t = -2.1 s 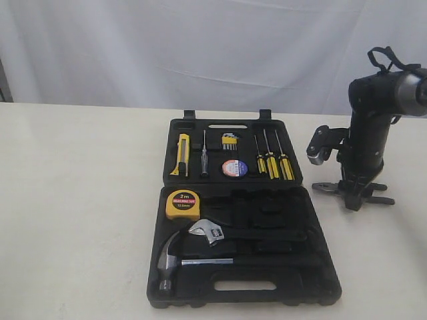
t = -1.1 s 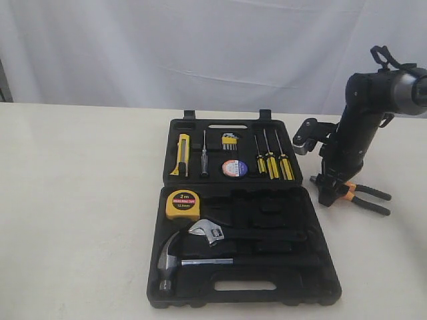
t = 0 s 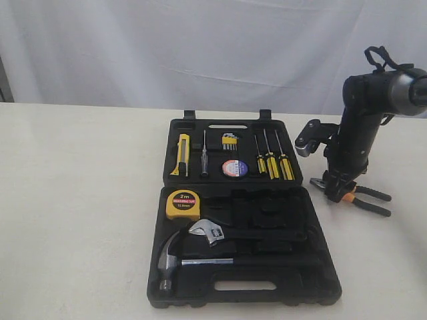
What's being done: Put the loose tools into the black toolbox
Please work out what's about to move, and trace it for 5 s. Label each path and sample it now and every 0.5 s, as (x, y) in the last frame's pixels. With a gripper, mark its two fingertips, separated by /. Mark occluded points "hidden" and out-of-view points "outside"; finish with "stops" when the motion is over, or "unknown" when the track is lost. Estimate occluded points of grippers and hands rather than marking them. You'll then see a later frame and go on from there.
orange and black pliers: (352, 193) (357, 198) (312, 188) (271, 193) (264, 204) (262, 206) stops
robot's right gripper: (335, 203)/(344, 185) (338, 201)/(347, 183) (315, 185)/(324, 168) (249, 197)/(252, 174) (250, 211)/(253, 190) (248, 215)/(253, 187) (264, 175)/(264, 173) (263, 209)/(263, 209) (256, 175)/(256, 175) (229, 285)/(231, 256) (242, 316)/(244, 291)

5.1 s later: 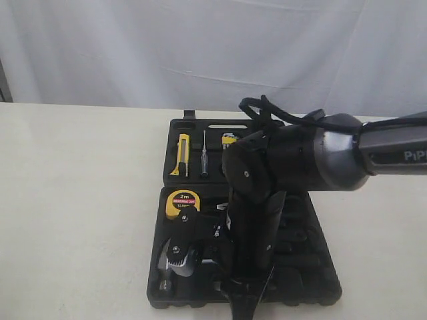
black plastic toolbox: (239, 213) (237, 218) (233, 230) (226, 229) (226, 209) (209, 215) (241, 205) (270, 193) stops
robot's right gripper: (240, 312)/(242, 288) outside/(238, 291) (226, 316)/(227, 302) (201, 275)/(203, 258) (211, 141)/(215, 132) (231, 187)/(237, 181) (260, 120)/(275, 109) (286, 118)/(303, 107) outside (411, 38)/(411, 38) (347, 159)/(347, 159)

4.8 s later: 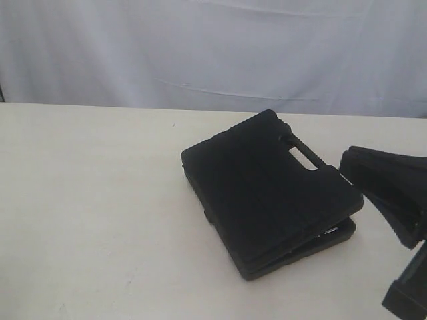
robot's right gripper: (350, 150)/(350, 150) (333, 172)/(333, 172) (367, 163)/(368, 163) outside outside outside outside outside outside stops

